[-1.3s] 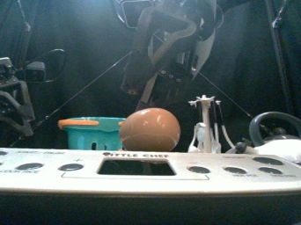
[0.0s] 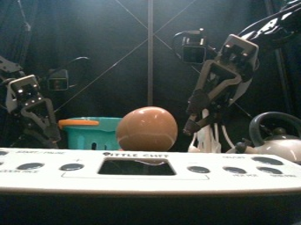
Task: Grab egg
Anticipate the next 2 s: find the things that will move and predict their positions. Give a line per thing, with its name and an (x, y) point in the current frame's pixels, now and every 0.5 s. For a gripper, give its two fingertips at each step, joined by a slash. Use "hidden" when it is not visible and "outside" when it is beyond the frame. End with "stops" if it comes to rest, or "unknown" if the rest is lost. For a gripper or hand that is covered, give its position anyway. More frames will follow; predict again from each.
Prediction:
left gripper: (57, 141)/(56, 151) (76, 120)/(77, 135) (110, 90)/(117, 117) (143, 77)/(149, 108) (154, 120)/(136, 131)
right gripper: (190, 112)/(187, 133) (194, 118)/(191, 137) (199, 123)/(195, 140) (204, 126)/(199, 144) (206, 130)/(200, 147)

